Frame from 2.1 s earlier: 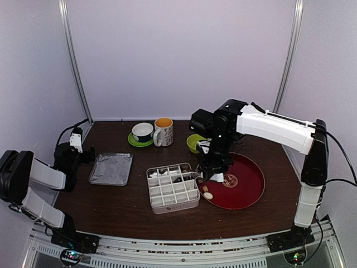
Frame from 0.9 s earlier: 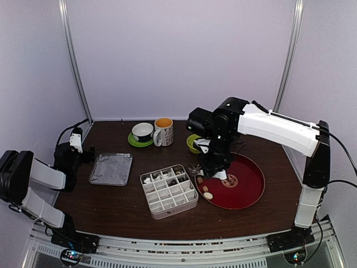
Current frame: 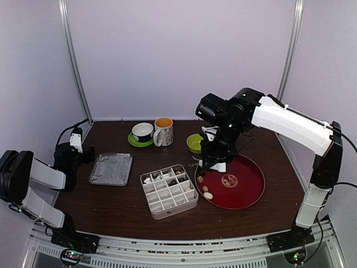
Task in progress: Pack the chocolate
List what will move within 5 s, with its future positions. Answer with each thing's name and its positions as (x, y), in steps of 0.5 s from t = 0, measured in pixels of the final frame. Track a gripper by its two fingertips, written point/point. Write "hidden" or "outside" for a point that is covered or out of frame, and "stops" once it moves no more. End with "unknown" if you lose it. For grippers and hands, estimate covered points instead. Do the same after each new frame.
white compartment box: (169, 192) (169, 192) (169, 192) (169, 193) (166, 203) (168, 198) (169, 194) (170, 187) (170, 179) stops
metal tongs with white handle: (209, 165) (201, 171) (201, 173) (199, 175) (201, 184) (202, 183) (203, 182) (203, 179) (202, 176) (202, 171) (206, 159)
robot's right gripper: (204, 169)/(213, 168) (201, 175)/(210, 173) (203, 177)/(210, 175) (201, 177)/(206, 175) (205, 192)/(210, 188) (208, 193)/(212, 188) (208, 186)/(212, 182) (200, 183)/(206, 181) (202, 179)/(208, 177) (200, 178)/(207, 176) (204, 165)/(211, 162)

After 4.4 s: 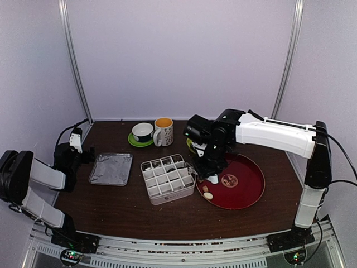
metal tongs with white handle: (201, 174) (205, 162) (209, 151) (208, 144) (209, 144) (214, 152) (220, 162) (225, 172) (215, 172) (203, 172) (202, 181)
dark chocolate piece: hidden hidden (210, 168) (210, 168) (210, 168) (210, 168) (210, 168) (210, 168) (194, 164) (178, 161) (179, 168)
robot's right gripper: (200, 178)/(206, 176) (203, 169)/(209, 166) (208, 155)/(214, 153) (210, 151)/(215, 148) (209, 150)/(214, 147) (217, 156)/(222, 154) (226, 171)/(231, 169) (227, 181)/(234, 177) (224, 181)/(231, 178) (202, 180)/(206, 177) (201, 192)/(204, 190)

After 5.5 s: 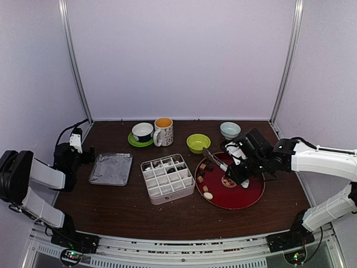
metal tongs with white handle: (225, 168) (230, 178) (227, 176) (227, 171) (219, 169) (204, 172) (190, 175) (187, 174) (212, 168) (228, 185) (228, 194)
dark chocolate piece: (206, 163) (206, 163) (207, 163) (208, 158) (198, 157) (183, 162) (167, 166) (161, 174) stops
robot's right gripper: (226, 175)/(230, 172) (232, 186)/(239, 181) (230, 186)/(237, 181) (229, 180)/(234, 176) (206, 175)/(211, 171) (188, 186)/(192, 182) (185, 184)/(190, 179) (187, 181)/(193, 175) (213, 175)/(219, 170) (230, 192)/(237, 187) (230, 201)/(237, 196)

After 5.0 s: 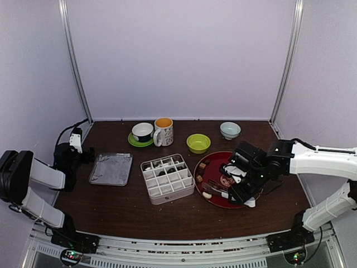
metal tongs with white handle: (228, 194) (225, 194) (221, 184) (203, 177) (197, 182) (196, 179) (220, 185) (235, 196) (230, 200) (230, 189) (208, 175)
caramel chocolate piece: (204, 188) (204, 187) (198, 173) (178, 165) (173, 173) (173, 179) stops
white oval chocolate: (207, 195) (207, 195) (207, 195) (207, 195) (207, 195) (207, 195) (207, 195) (207, 195) (208, 194) (209, 183) (183, 167)
robot's right gripper: (229, 202)/(237, 197) (225, 201)/(232, 197) (225, 190)/(230, 187) (204, 186)/(208, 182) (199, 189)/(204, 184) (198, 188)/(205, 181) (225, 192)/(231, 185) (238, 203)/(244, 195) (232, 207)/(238, 200) (232, 194)/(238, 189) (209, 184)/(215, 179)

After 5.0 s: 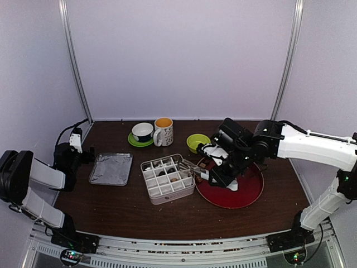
metal tongs with white handle: (208, 175) (189, 181) (193, 179) (207, 175) (217, 183) (219, 187) (217, 181) (198, 175) (179, 187) stops
white oval chocolate: (182, 166) (165, 171) (161, 176) (162, 181) (163, 182) (163, 182) (163, 182) (163, 182) hidden hidden hidden
brown square chocolate: (199, 179) hidden hidden (199, 179) (199, 179) (200, 178) (197, 170) (172, 163) (154, 177) (153, 179) hidden
robot's right gripper: (209, 184)/(215, 179) (187, 191)/(192, 186) (185, 190)/(192, 184) (203, 179)/(210, 173) (222, 194)/(229, 188) (220, 194)/(227, 189) (220, 185)/(225, 181) (197, 184)/(202, 179) (181, 193)/(186, 188) (179, 196)/(184, 191) (177, 196)/(183, 189)

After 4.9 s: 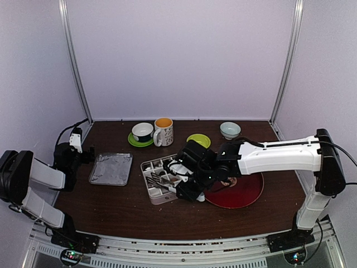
metal tongs with white handle: (175, 189) (186, 175) (209, 169) (220, 172) (225, 175) (223, 178) (221, 181) (219, 180) (219, 176) (220, 171) (221, 171)
robot's right gripper: (178, 196)/(184, 190) (181, 188)/(188, 181) (210, 177)/(218, 172) (226, 178)/(233, 173) (228, 182)/(235, 177) (229, 185)/(236, 180) (222, 189)/(230, 184) (219, 188)/(225, 184) (220, 179)/(226, 175) stops

